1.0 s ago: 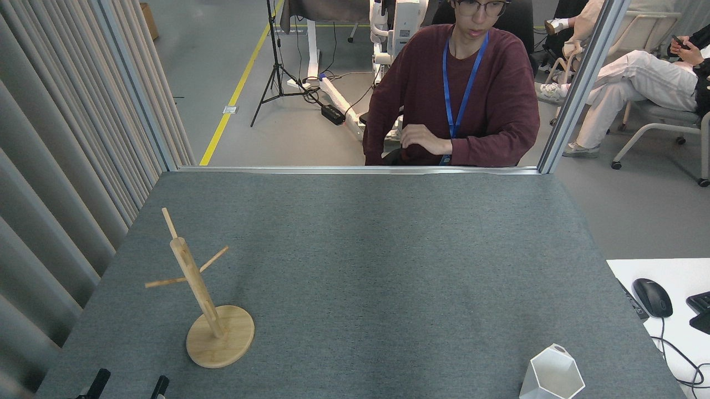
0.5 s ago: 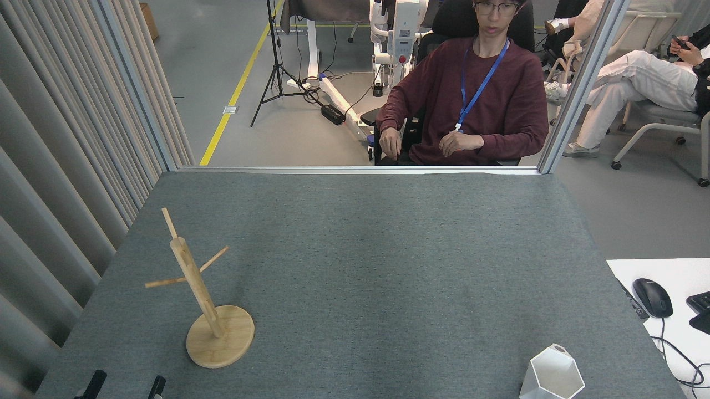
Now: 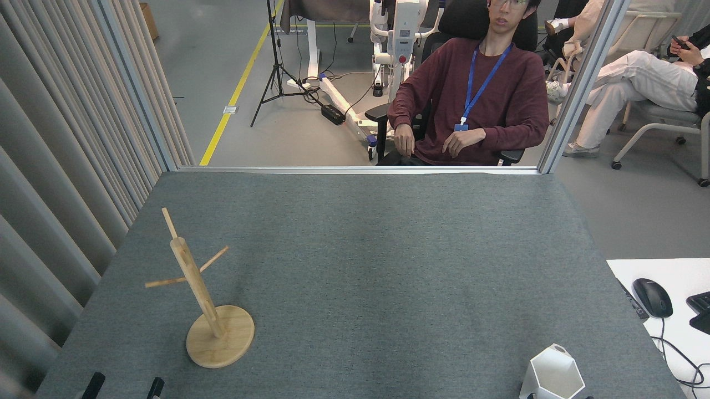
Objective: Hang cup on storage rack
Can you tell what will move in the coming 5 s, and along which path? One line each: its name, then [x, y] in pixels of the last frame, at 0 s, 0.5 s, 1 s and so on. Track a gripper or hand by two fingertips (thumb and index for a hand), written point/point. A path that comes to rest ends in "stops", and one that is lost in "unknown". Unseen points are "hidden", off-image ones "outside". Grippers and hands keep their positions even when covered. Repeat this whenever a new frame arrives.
white hexagonal cup: [551, 378] [548, 370] [556, 371] [553, 370] [552, 339] [536, 315] [483, 302] [377, 325] [330, 352] [319, 368] [315, 369]
hand on the left: [413, 149]/[408, 156] [414, 155]/[409, 163] [414, 155]/[409, 163] [414, 155]/[409, 163] [413, 155]/[408, 164] [413, 155]/[409, 164] [417, 152]/[412, 161] [427, 136]/[423, 145] [435, 121]/[430, 130] [440, 125]/[435, 134] outside
hand on the right: [448, 142]/[443, 152] [453, 150]/[446, 161] [453, 150]/[446, 161] [453, 150]/[446, 161] [453, 150]/[446, 161] [451, 150]/[444, 161] [444, 152]/[435, 162] [436, 148]/[431, 155] [443, 156]/[436, 162] [449, 161]/[441, 165] [447, 160]/[440, 165]
robot's left gripper: [104, 371]/[158, 375] [100, 372]/[154, 375] [99, 372]/[153, 375] [98, 370]/[153, 373] [106, 361]/[160, 367] [142, 360]/[194, 376] [257, 363]/[299, 398] [313, 350]/[350, 392] [314, 349]/[351, 391] [313, 349]/[350, 391] [318, 345]/[348, 379]
robot's right gripper: [584, 396]/[532, 395] [568, 378]/[519, 377] [576, 370]/[527, 371] [559, 360]/[531, 361] [562, 332]/[534, 333] [546, 305]/[519, 309] [486, 287]/[459, 296] [379, 310]/[352, 327] [329, 333]/[300, 355] [323, 354]/[293, 378] [320, 354]/[288, 378]

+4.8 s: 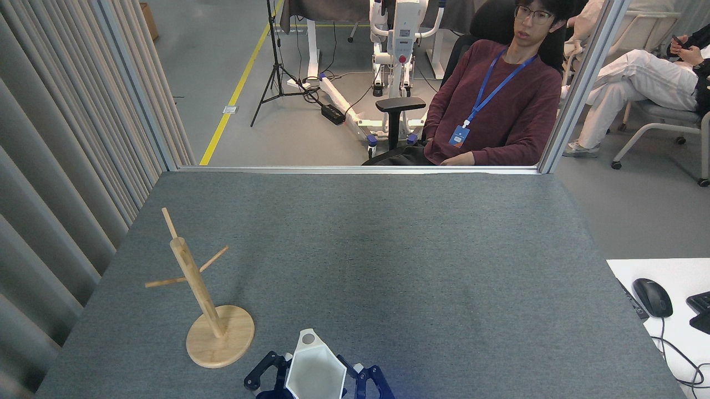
white hexagonal cup: [315, 370] [314, 366] [315, 365] [296, 363] [200, 345] [93, 317] [132, 308] [165, 307] [176, 312] [182, 317] [184, 317]
hand on the left: outside [439, 126]/[434, 131] [440, 120]/[434, 126] [440, 118]/[435, 125] [432, 129]/[427, 137] [423, 144]/[418, 152] [412, 145]/[405, 154] [424, 151]/[419, 159] [407, 138]/[402, 148] [384, 125]/[377, 135] [377, 129]/[369, 139]
hand on the right: [447, 161]/[439, 165] [448, 160]/[440, 165] [435, 155]/[428, 162] [429, 154]/[422, 163] [435, 151]/[428, 159] [446, 148]/[441, 157] [453, 157]/[447, 164] [445, 157]/[437, 164] [448, 156]/[441, 164] stops
robot's left gripper: [319, 347]/[349, 381] [321, 346]/[345, 374] [322, 346]/[345, 372] [317, 344]/[341, 370] [176, 323]/[204, 334] [97, 291]/[126, 304] [142, 285]/[165, 302] [155, 285]/[193, 319] [171, 297]/[208, 329] [136, 348]/[183, 369] outside
robot's right gripper: [320, 356]/[289, 380] [328, 351]/[283, 386] [334, 344]/[282, 382] [446, 282]/[395, 285] [512, 352]/[462, 353] [513, 349]/[463, 349] [511, 349]/[461, 349] [509, 347]/[460, 346] [510, 347]/[460, 346] [513, 347]/[464, 345] [512, 352]/[462, 352]

